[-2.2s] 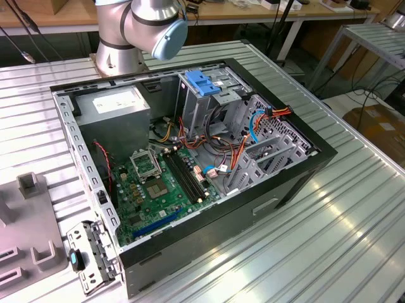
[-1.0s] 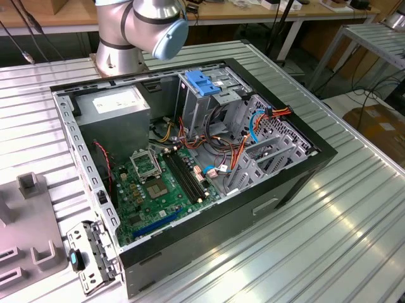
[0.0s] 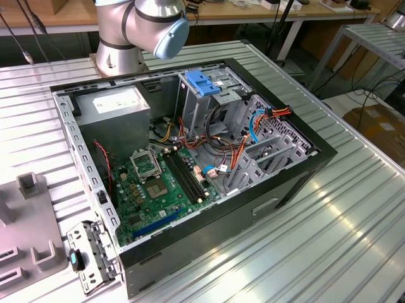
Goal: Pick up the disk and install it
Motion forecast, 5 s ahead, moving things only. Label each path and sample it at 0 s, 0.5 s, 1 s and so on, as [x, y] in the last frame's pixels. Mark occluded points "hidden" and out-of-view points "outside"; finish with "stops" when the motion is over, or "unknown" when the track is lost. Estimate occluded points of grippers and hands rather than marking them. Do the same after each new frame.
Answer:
hard disk in blue caddy: hidden hidden hidden [4, 97] [7, 88] [10, 77] [13, 66] [16, 61] [20, 56] [23, 57] [26, 58]

